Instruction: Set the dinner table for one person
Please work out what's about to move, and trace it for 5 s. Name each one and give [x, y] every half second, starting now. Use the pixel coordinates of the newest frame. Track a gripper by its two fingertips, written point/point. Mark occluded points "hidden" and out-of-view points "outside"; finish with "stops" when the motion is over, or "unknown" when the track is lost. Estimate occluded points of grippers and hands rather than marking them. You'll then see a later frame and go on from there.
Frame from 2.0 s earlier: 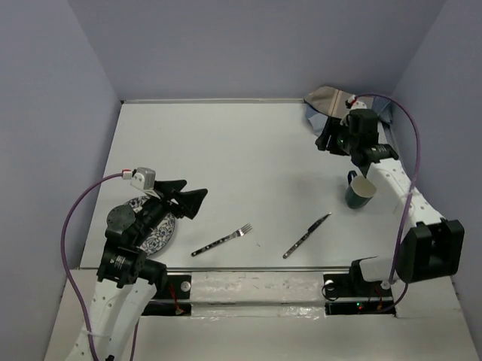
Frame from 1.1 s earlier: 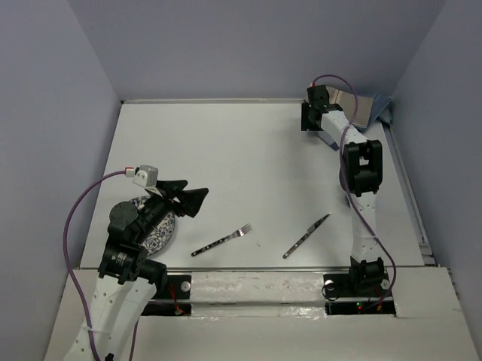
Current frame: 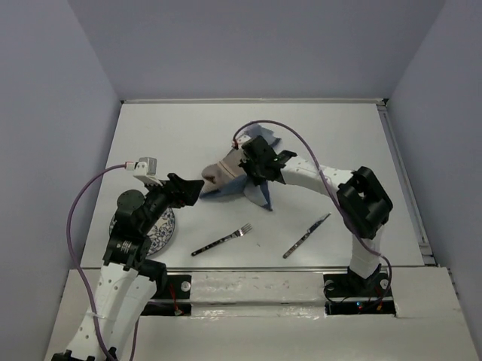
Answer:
blue and beige striped placemat: [242, 170] [236, 178] [237, 178] [237, 178] [240, 175] [251, 167] stops
robot's left gripper: [184, 180]/[203, 180] [204, 191]/[219, 189] [233, 211]/[249, 210] [236, 208]/[253, 206] [237, 197]/[238, 197] [214, 155]/[214, 155] [189, 171]/[196, 168] [186, 185]/[192, 182] [190, 194]/[194, 192] [193, 201]/[200, 197] [192, 198]/[198, 194]
robot's right gripper: [255, 177]/[255, 177] [276, 179]/[276, 179] [283, 174]/[292, 172] [286, 177]/[299, 177] [286, 173]/[286, 173] [309, 147]/[309, 147] [319, 166]/[319, 166] [323, 163]/[323, 163] [321, 164]/[321, 164] stops

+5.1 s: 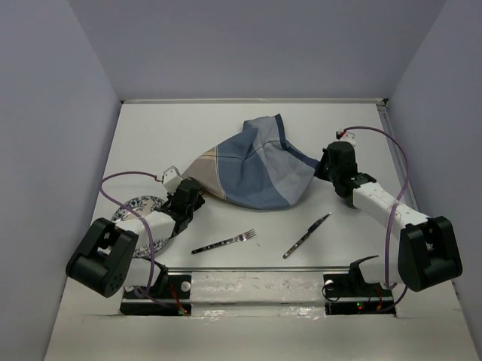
blue and beige striped placemat: [253, 165] [253, 165] [252, 165] [253, 160] [245, 129] [235, 89] [238, 123] [246, 157] [247, 156] [245, 150] [244, 148]
robot's left gripper: [192, 197]/[198, 193] [196, 193]/[197, 193] [194, 180]/[194, 180] [170, 137]/[170, 137] [174, 109]/[174, 109] [134, 68]/[134, 68] [172, 179]/[172, 179] [173, 185]/[173, 185] [175, 186]/[175, 186] [159, 133]/[159, 133] [146, 92]/[146, 92]
robot's right gripper: [318, 166]/[318, 166] [316, 166]/[316, 166] [319, 160]/[319, 160] [341, 131]/[341, 131] [327, 107]/[327, 107] [350, 43]/[350, 43] [316, 179]/[316, 179] [320, 182]/[320, 182] [323, 187]/[323, 187] [334, 141]/[334, 141] [362, 82]/[362, 82]

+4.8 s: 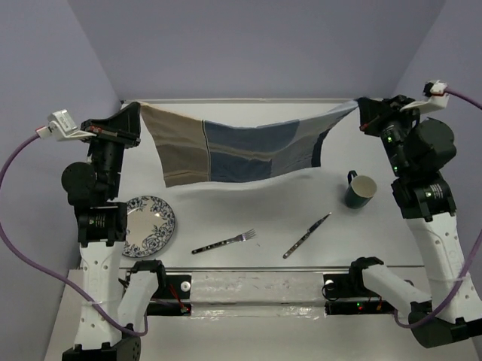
blue and beige striped placemat: [241, 148] [247, 148] [254, 99] [252, 143] [252, 161] [252, 164] stops
robot's left gripper: [138, 101]/[138, 101] [158, 97]/[158, 97] [146, 70]/[146, 70] [175, 172]/[175, 172] [174, 186]/[174, 186] [171, 191]/[174, 189] [167, 177]/[174, 171] [148, 157]/[169, 155] [153, 174]/[177, 172] [144, 175]/[169, 172] [145, 176]/[170, 172]
robot's right gripper: [361, 97]/[361, 97] [339, 87]/[339, 87] [356, 61]/[356, 61] [322, 177]/[322, 177] [324, 187]/[324, 187] [326, 186]/[329, 187] [324, 181]/[328, 183] [269, 191]/[280, 191] [183, 215]/[194, 211] [174, 221]/[182, 220] [168, 223]/[170, 223]

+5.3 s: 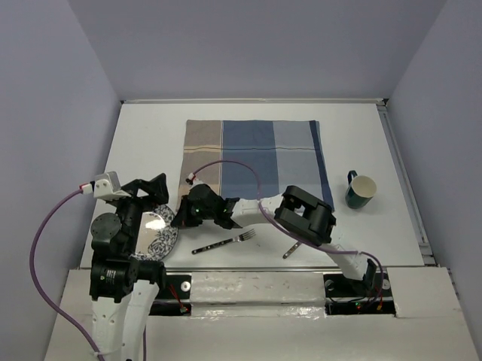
blue floral plate: [145, 232] [197, 189] [251, 151] [249, 159] [246, 161] stops
dark green mug: [361, 190] [361, 190] [361, 190] [361, 190] [361, 190] [361, 190] [361, 190] [361, 191] [361, 187] [333, 151] [305, 125]
robot's left gripper: [138, 179]/[163, 173] [137, 180]/[162, 173] [144, 177]/[169, 173] [145, 177]/[170, 173] [146, 177]/[170, 173] [147, 177]/[172, 174] [160, 179]/[184, 182] [160, 181]/[184, 186] [161, 182]/[185, 186] [163, 181]/[186, 185] [164, 180]/[187, 183]
robot's right gripper: [172, 224]/[172, 224] [228, 177]/[228, 177] [277, 153]/[277, 153] [271, 164]/[271, 164] [267, 165]/[268, 166] [279, 146]/[288, 151] [352, 157]/[362, 163] [350, 180]/[360, 185] [357, 181]/[357, 181] [326, 130]/[326, 130] [299, 118]/[299, 118]

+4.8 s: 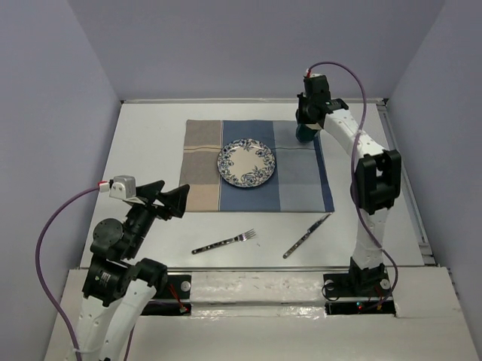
table knife: [307, 235] [307, 235] [307, 235] [307, 235] [307, 235] [307, 235] [307, 236] [302, 225] [289, 187] [290, 162] [287, 164]
robot's right gripper: [304, 118]/[304, 118] [298, 119]/[298, 119] [293, 114]/[303, 113] [255, 209]/[265, 206] [297, 234]/[307, 237] [295, 241]/[308, 243] [299, 243]/[306, 244] [303, 237]/[305, 238] [284, 195]/[286, 195] [291, 172]/[293, 171] [288, 174]/[289, 174]

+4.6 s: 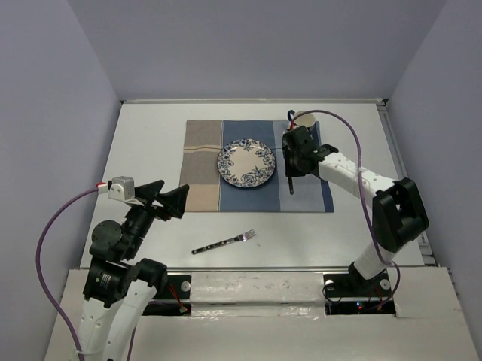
dark-handled fork: [224, 242] [224, 242] [224, 242] [224, 242] [224, 242] [224, 242] [224, 242] [224, 243] [226, 243] [227, 228] [221, 190]
robot's left gripper: [164, 180]/[187, 184] [165, 179]/[188, 183] [166, 179]/[189, 182] [181, 180]/[203, 183] [204, 212]/[223, 215] [208, 239]/[229, 252] [206, 241]/[226, 255] [213, 246]/[223, 254] [221, 251]/[221, 251] [228, 241]/[228, 241] [222, 196]/[222, 196]
robot's right gripper: [289, 172]/[291, 172] [287, 174]/[289, 174] [287, 173]/[288, 173] [283, 162]/[287, 162] [286, 178]/[290, 178] [285, 175]/[289, 175] [286, 176]/[289, 175] [285, 177]/[289, 176] [286, 175]/[290, 175] [294, 166]/[299, 165] [295, 167]/[299, 167]

